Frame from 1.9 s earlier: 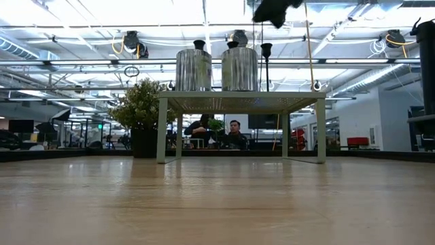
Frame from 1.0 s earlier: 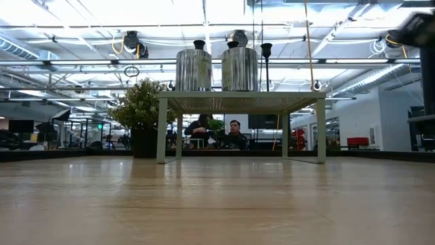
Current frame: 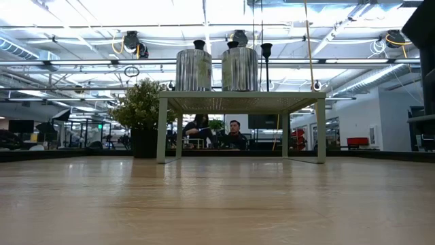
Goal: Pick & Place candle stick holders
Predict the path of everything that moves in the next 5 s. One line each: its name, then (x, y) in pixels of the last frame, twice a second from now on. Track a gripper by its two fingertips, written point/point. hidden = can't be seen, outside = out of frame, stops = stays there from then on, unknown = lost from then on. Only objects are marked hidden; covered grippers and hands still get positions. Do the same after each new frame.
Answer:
ribbed silver candle holder: hidden hidden (292, 35) (295, 59) (290, 71) (286, 73) stops
robot's left gripper: outside outside outside outside outside outside outside outside (82, 3)/(81, 1) outside outside
robot's right gripper: outside outside outside (293, 61)/(293, 61) (281, 66)/(280, 66) (283, 56)/(280, 56) (301, 1)/(299, 4) (329, 10)/(327, 12) (356, 12)/(353, 14) outside/(359, 0) outside

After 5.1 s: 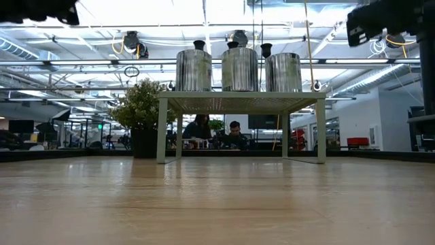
robot's left gripper: outside (107, 32)/(104, 31) (106, 38)/(104, 37) (107, 49)/(105, 48) (104, 71)/(102, 70) (102, 79)/(100, 78) stops
robot's right gripper: (358, 5)/(355, 7) (363, 18)/(360, 20) (372, 39)/(370, 40) (366, 48)/(363, 49) (366, 52)/(363, 53) stops

